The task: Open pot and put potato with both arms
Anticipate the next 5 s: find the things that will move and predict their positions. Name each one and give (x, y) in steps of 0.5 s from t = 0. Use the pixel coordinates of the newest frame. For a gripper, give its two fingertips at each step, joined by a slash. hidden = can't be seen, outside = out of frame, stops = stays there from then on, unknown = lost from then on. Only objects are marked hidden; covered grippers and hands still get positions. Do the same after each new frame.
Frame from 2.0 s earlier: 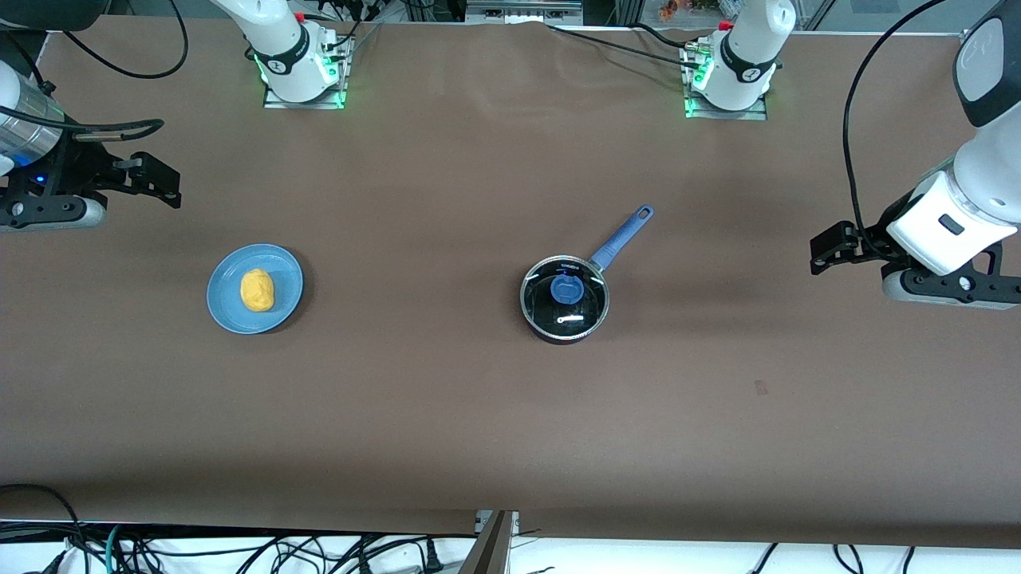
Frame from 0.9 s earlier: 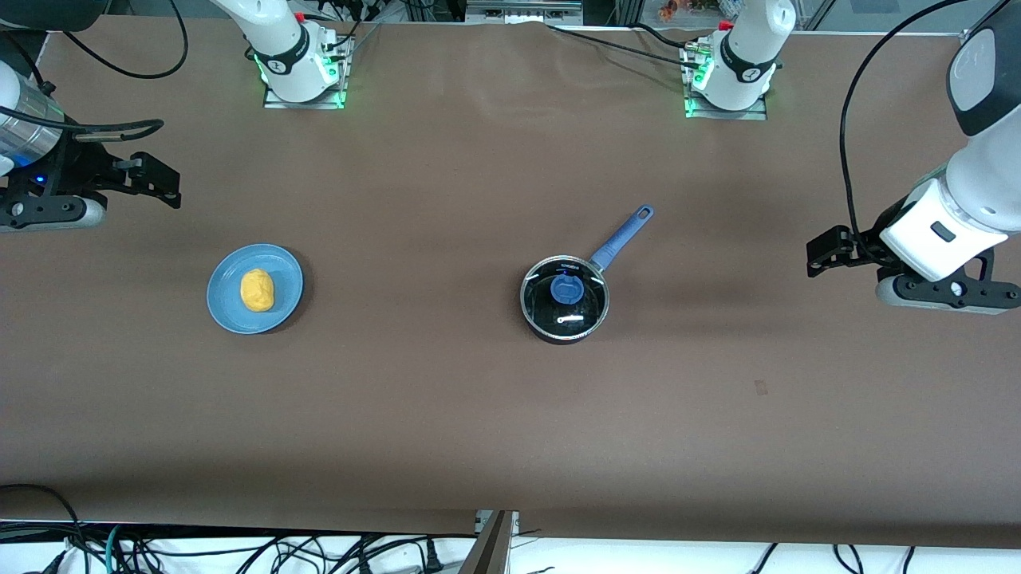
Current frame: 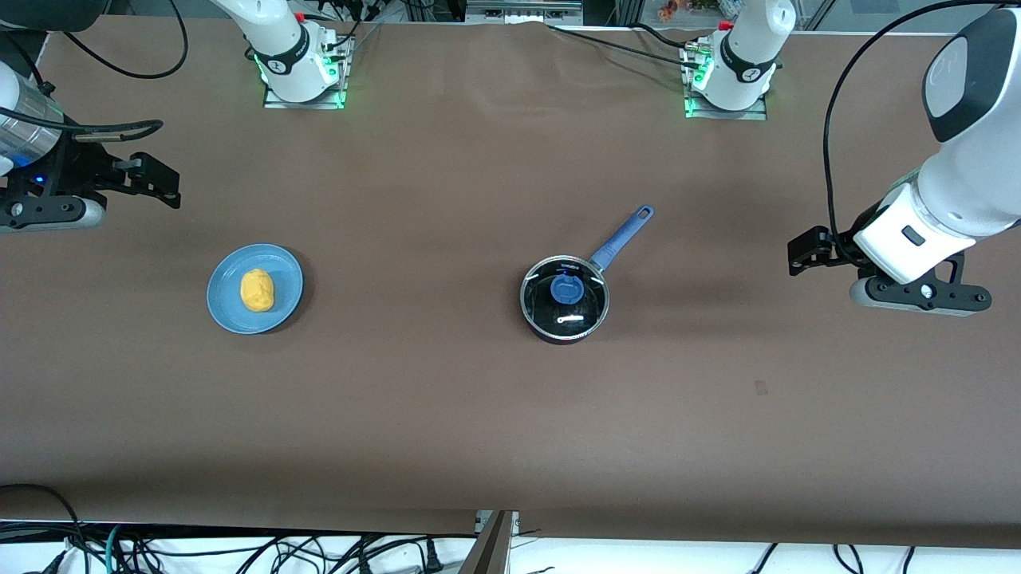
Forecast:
robot's left gripper: (793, 269)/(856, 276) (792, 270)/(855, 276) (791, 270)/(855, 277) (789, 270)/(852, 277) (762, 268)/(824, 270) (679, 265)/(737, 259) (612, 282)/(664, 270) (583, 301)/(630, 284) (564, 311)/(608, 294) (551, 307)/(594, 291) (543, 301)/(585, 287)
robot's right gripper: (108, 206)/(174, 202) (107, 206)/(174, 202) (107, 206)/(173, 203) (113, 212)/(179, 208) (117, 228)/(179, 227) (114, 232)/(175, 232) (148, 270)/(204, 266) (198, 299)/(246, 294) (220, 300)/(264, 295) (228, 297)/(271, 292) (228, 295)/(270, 290)

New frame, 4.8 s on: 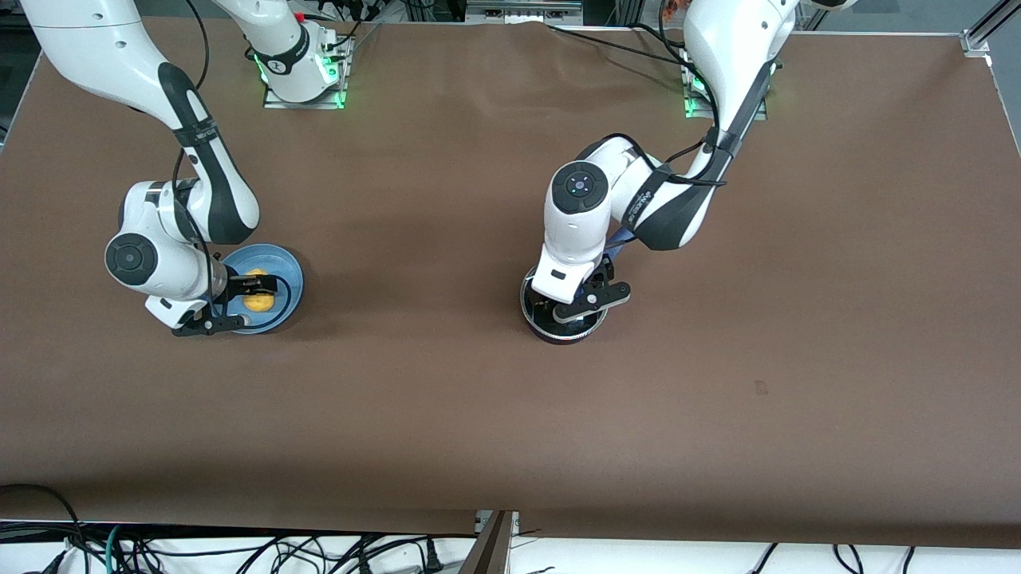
robot's left gripper: (546, 304)/(589, 289) (540, 301)/(583, 288) (542, 298)/(585, 288) (543, 293)/(587, 285) (544, 291)/(588, 285) (547, 289)/(590, 285) (538, 283)/(581, 278) (538, 283)/(581, 278) (542, 285)/(584, 281) (548, 291)/(591, 287) (547, 294)/(588, 290)

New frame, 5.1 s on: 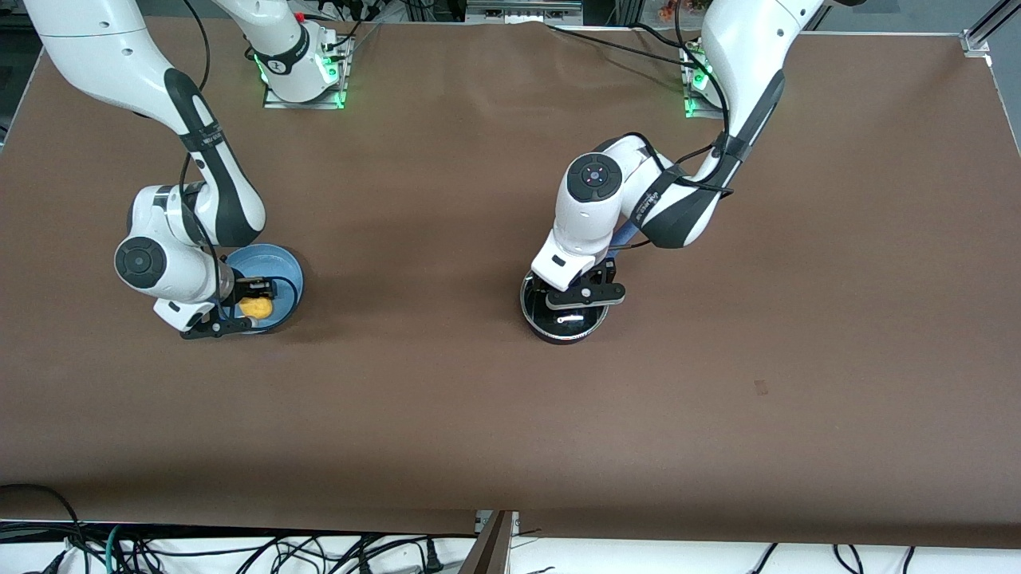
yellow potato: (255, 303) (255, 303) (251, 309) (249, 316) (277, 317) (345, 309) (466, 282) (539, 285) (554, 289) (557, 298) (561, 307)
glass lid with blue knob: (565, 297) (565, 297) (566, 297) (569, 301) (588, 312) (623, 316) (692, 324) (750, 332) (766, 333) (768, 325) (771, 317)
robot's left gripper: (548, 294)/(588, 290) (550, 295)/(584, 291) (551, 295)/(582, 292) (551, 297)/(582, 293) (571, 313)/(603, 307) (609, 314)/(643, 308) (678, 324)/(714, 320) (738, 332)/(774, 331) (755, 332)/(789, 333) (770, 323)/(803, 324) (760, 316)/(791, 318)
robot's right gripper: (243, 299)/(270, 295) (244, 299)/(270, 295) (243, 300)/(269, 296) (238, 312)/(266, 307) (257, 315)/(286, 309) (337, 297)/(368, 295) (458, 271)/(488, 275) (531, 274)/(559, 277) (548, 278)/(574, 281) (555, 284)/(580, 288) (554, 293)/(579, 297)

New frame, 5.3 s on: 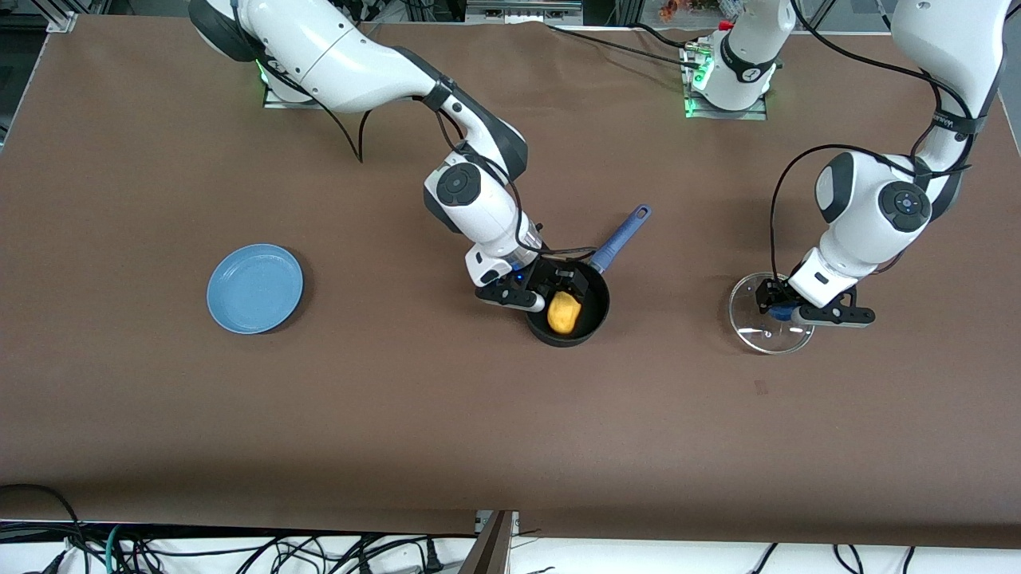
robot's left gripper: (763, 311)/(793, 313) (761, 308)/(790, 310) (758, 309)/(787, 311) (760, 312)/(796, 314) (775, 322)/(815, 324) (814, 320)/(859, 320) (860, 292)/(914, 290) (896, 267)/(959, 263) (901, 249)/(969, 246) (854, 227)/(920, 228) (842, 208)/(908, 209)
robot's right gripper: (549, 292)/(581, 297) (528, 293)/(570, 300) (433, 293)/(482, 294) (265, 287)/(322, 276) (143, 246)/(208, 238) (85, 220)/(156, 216) (95, 217)/(164, 212) stops

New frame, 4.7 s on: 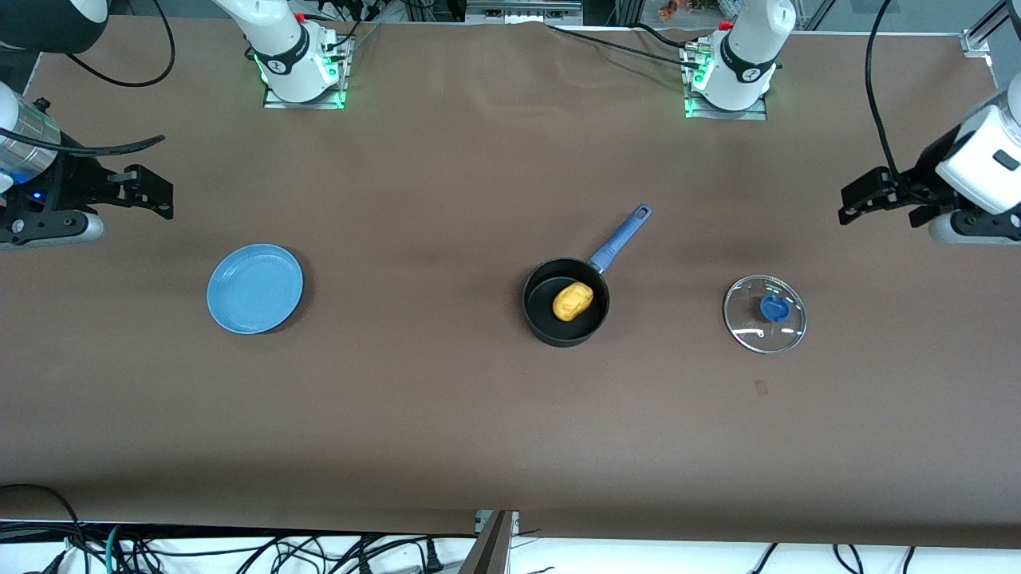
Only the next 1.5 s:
robot's left gripper: (843, 219)/(909, 220) (843, 208)/(910, 209) (836, 207)/(903, 210) (820, 202)/(886, 208)

